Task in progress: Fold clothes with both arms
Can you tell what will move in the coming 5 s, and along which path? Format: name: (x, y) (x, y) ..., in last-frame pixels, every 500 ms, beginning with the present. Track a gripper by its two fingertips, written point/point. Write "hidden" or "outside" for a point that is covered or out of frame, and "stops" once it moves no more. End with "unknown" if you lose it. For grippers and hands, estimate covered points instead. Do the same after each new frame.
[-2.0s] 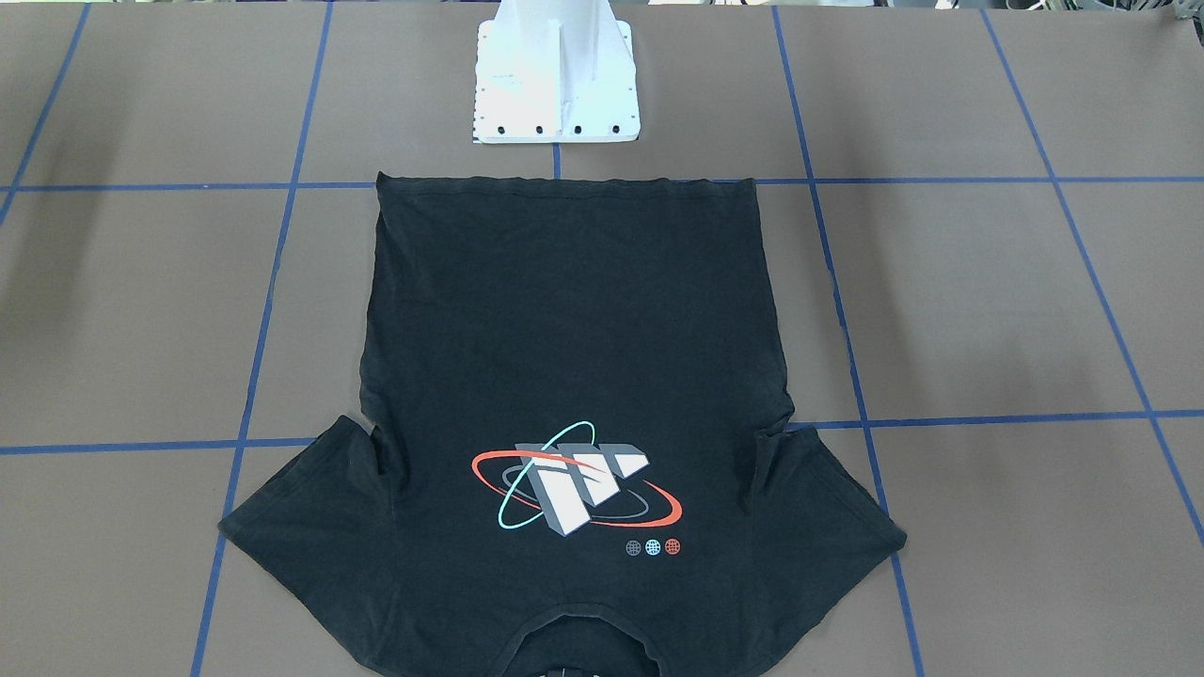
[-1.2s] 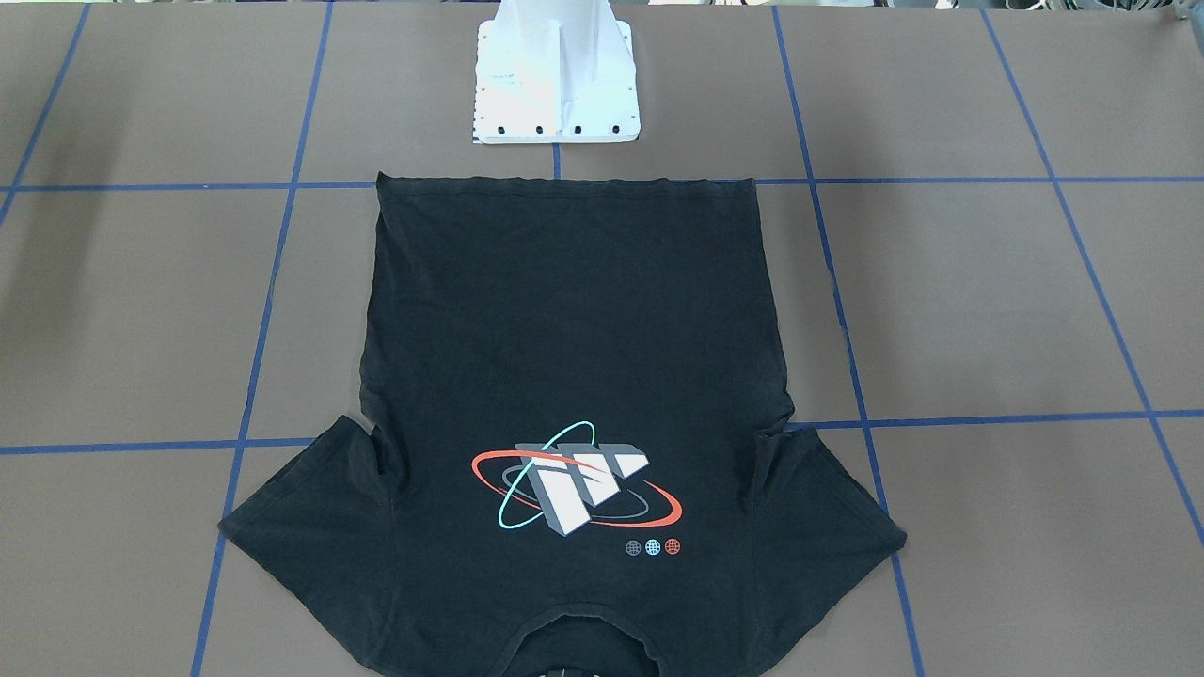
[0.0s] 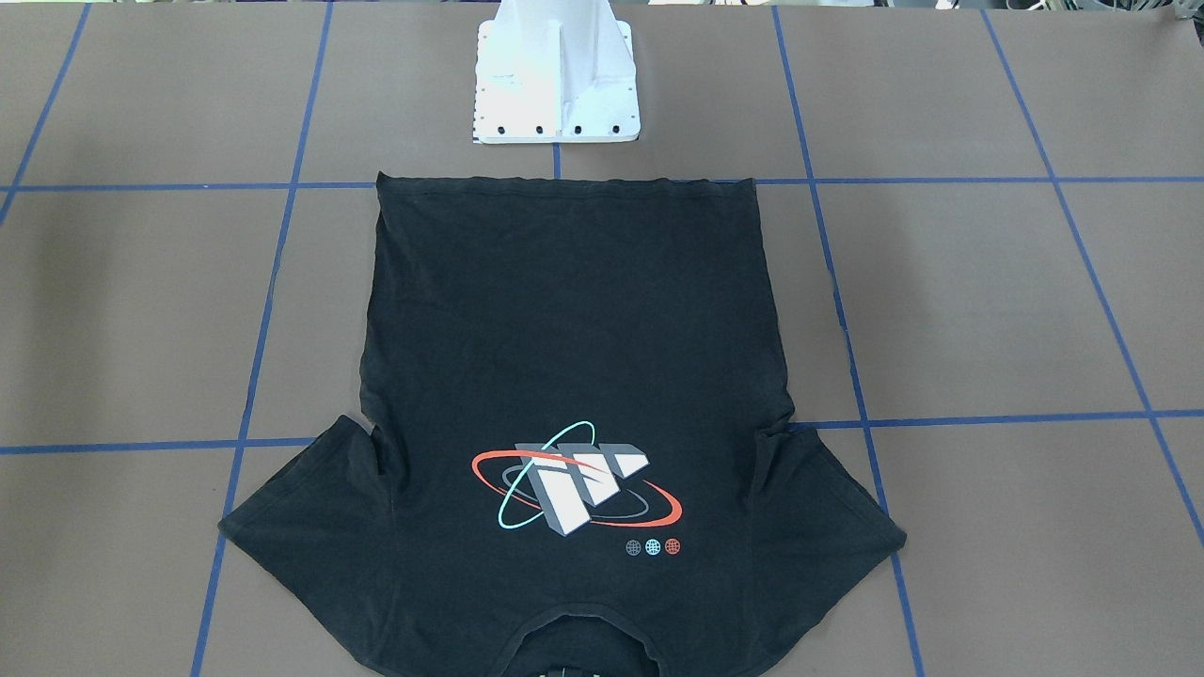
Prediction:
robot's left gripper: outside (1164, 417)/(1070, 364) (1115, 415)/(1028, 361) stops
robot's right gripper: outside (29, 418)/outside (206, 505)/(130, 519) (257, 523)/(191, 532) (265, 528)/(204, 535) (254, 532)/(216, 536) (251, 533)/(224, 536) (255, 534)/(255, 534) (360, 537)/(360, 537) (457, 527)/(456, 527) (484, 518)/(469, 516)

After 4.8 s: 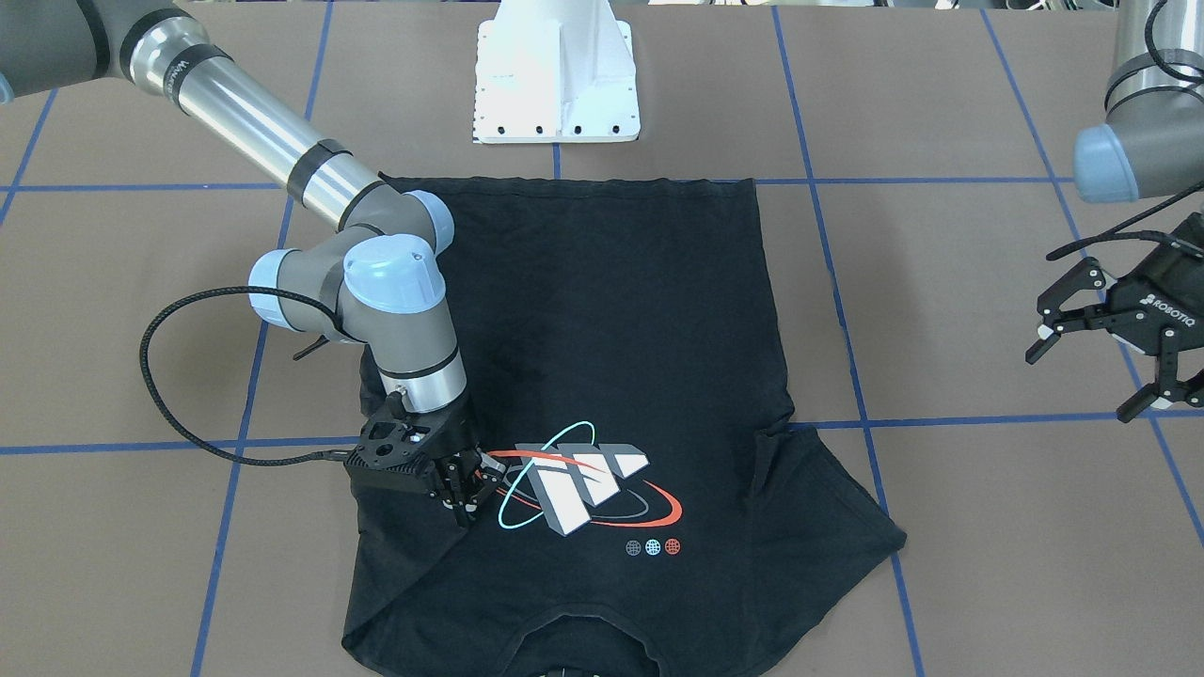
robot's left gripper: (1116, 415)/(1030, 362) (1103, 436)/(1017, 387) (1038, 476)/(957, 448) (961, 518)/(894, 506) (937, 540)/(878, 537) (914, 541)/(868, 538) (897, 541)/(875, 540) (887, 542)/(886, 541) (871, 538)/(870, 538) (800, 504)/(799, 504) (717, 496)/(716, 497)
robot's right gripper: (472, 519)/(472, 519) (497, 517)/(449, 512) (389, 494)/(310, 492) (277, 475)/(196, 479) (256, 472)/(174, 477) stops

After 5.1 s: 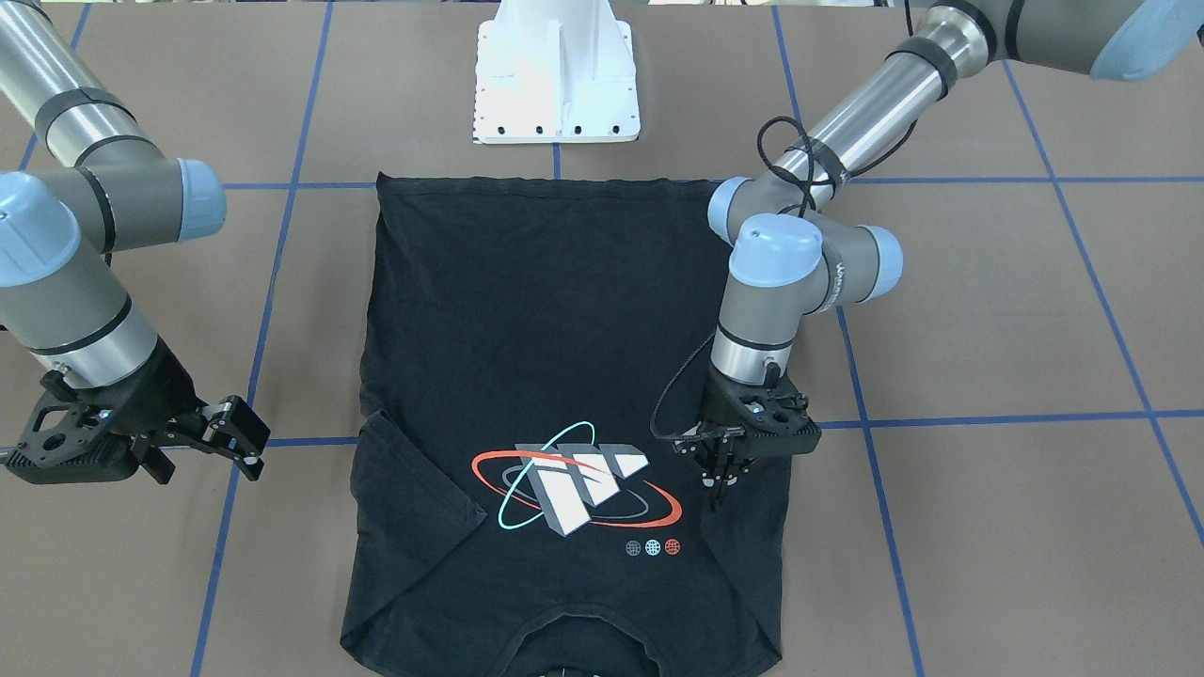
robot's left gripper: (713, 501)/(712, 501) (718, 509)/(708, 510) (778, 474)/(713, 465) (806, 373)/(736, 351) (798, 263)/(739, 242) (793, 206)/(744, 189) (771, 185)/(728, 175) (760, 188)/(731, 182) (751, 190)/(728, 185) (739, 189)/(738, 188) (736, 186)/(735, 185)
robot's right gripper: (258, 473)/(175, 477) (258, 473)/(176, 477) (283, 448)/(203, 451) (351, 326)/(282, 329) (391, 214)/(331, 217) (398, 162)/(340, 165) (398, 155)/(340, 158) (397, 155)/(339, 158) (397, 155)/(339, 158) (395, 156)/(337, 159) (392, 168)/(335, 169)

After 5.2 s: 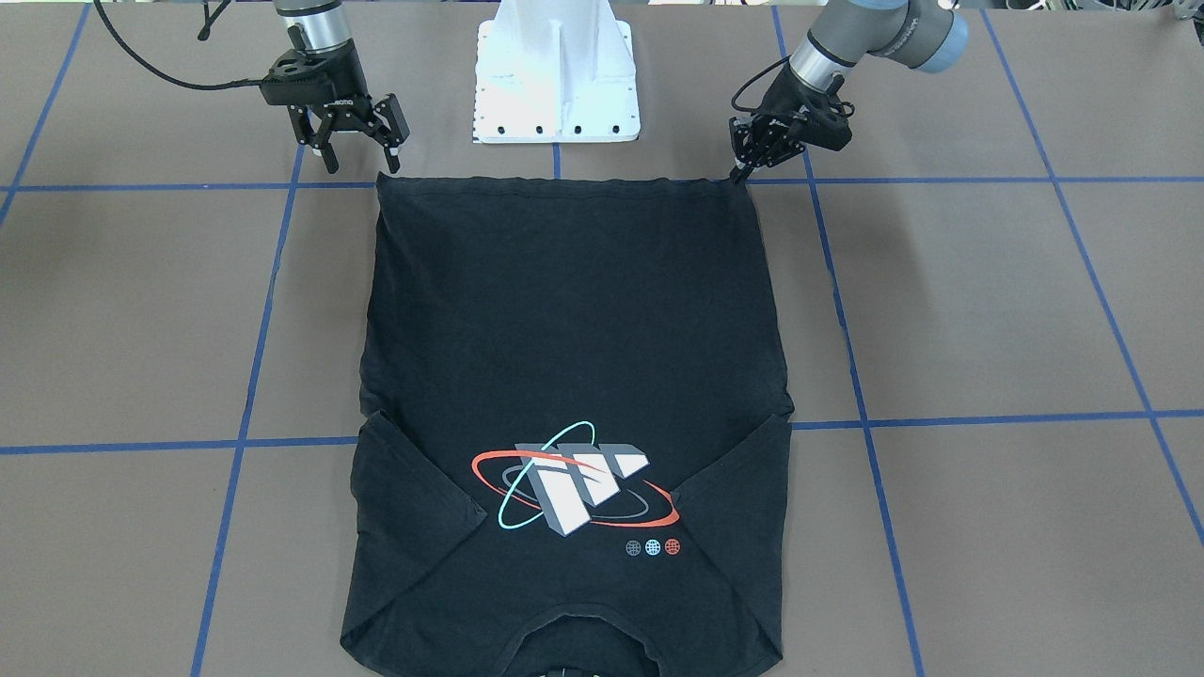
black T-shirt with logo: (570, 433) (570, 433) (570, 433) (570, 433) (570, 430) (571, 424) (574, 376) (578, 283) (578, 307) (578, 331) (578, 354)
robot's left gripper: (735, 184)/(734, 184) (733, 182)/(732, 182) (732, 181)/(731, 180) (732, 180)/(731, 180) (731, 179)/(730, 179) (728, 172)/(727, 172) (721, 105)/(720, 104) (707, 1)/(706, 0) (722, 46)/(721, 45) (751, 178)/(750, 178) (781, 231)/(779, 230)
robot's right gripper: (394, 172)/(337, 172) (399, 172)/(351, 172) (398, 175)/(367, 175) (389, 177)/(377, 177) (387, 177)/(380, 178) (385, 174)/(384, 174) (386, 110)/(385, 110) (403, 11)/(402, 11) (394, 50)/(394, 50) (403, 174)/(403, 174) (351, 219)/(350, 219)

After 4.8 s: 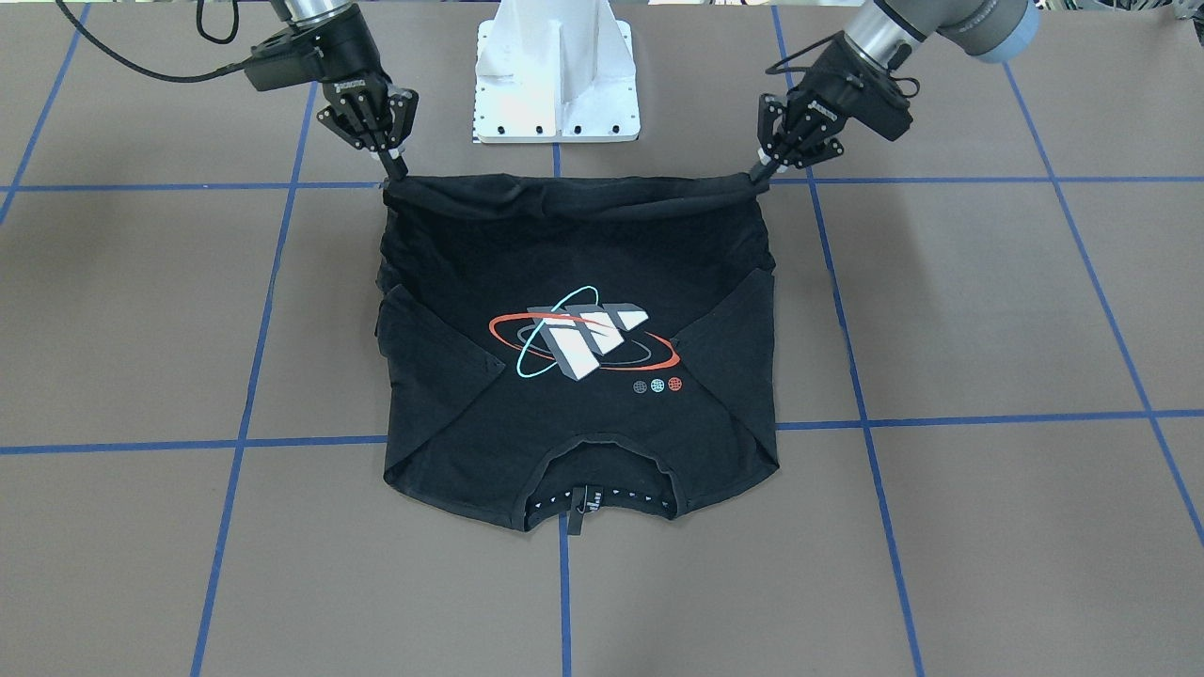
black T-shirt with logo: (578, 346) (578, 367) (578, 383) (579, 387) (583, 392) stops
robot's left gripper: (775, 214)/(774, 213) (780, 262)/(779, 262) (797, 358)/(796, 358) (808, 421)/(806, 421) (823, 457)/(821, 457) (837, 465)/(804, 457) (857, 425)/(786, 398) (877, 361)/(814, 331) (830, 310)/(778, 281) (796, 296)/(749, 269) (792, 295)/(750, 271)
robot's right gripper: (375, 205)/(374, 205) (337, 250)/(336, 250) (340, 323)/(339, 323) (336, 394)/(335, 394) (327, 434)/(326, 434) (341, 446)/(311, 437) (365, 418)/(292, 406) (368, 384)/(293, 377) (376, 371)/(301, 366) stops

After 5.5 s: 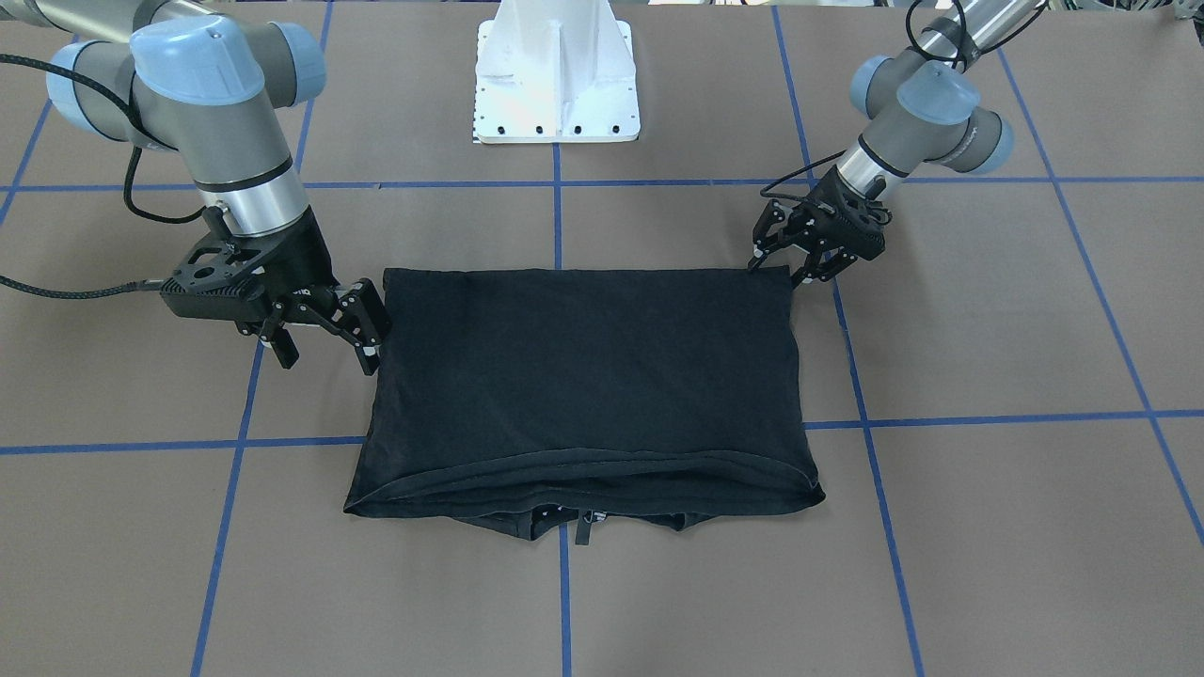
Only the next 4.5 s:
black T-shirt with logo: (587, 397) (592, 403) (597, 408) (604, 418) (627, 465) (644, 486) (657, 492) stops
robot's left gripper: (786, 291)/(751, 272) (779, 289)/(751, 273) (766, 282)/(763, 281) (814, 342)/(812, 341) (869, 510)/(866, 509) (897, 590)/(888, 587) (950, 557)/(887, 529) (972, 520)/(898, 485) stops
robot's right gripper: (372, 371)/(297, 365) (372, 371)/(297, 365) (373, 370)/(298, 365) (375, 369)/(301, 364) (381, 366)/(307, 361) (391, 362)/(317, 358) (431, 392)/(358, 387) (503, 483)/(433, 475) (517, 501)/(450, 493) (519, 494)/(456, 487)

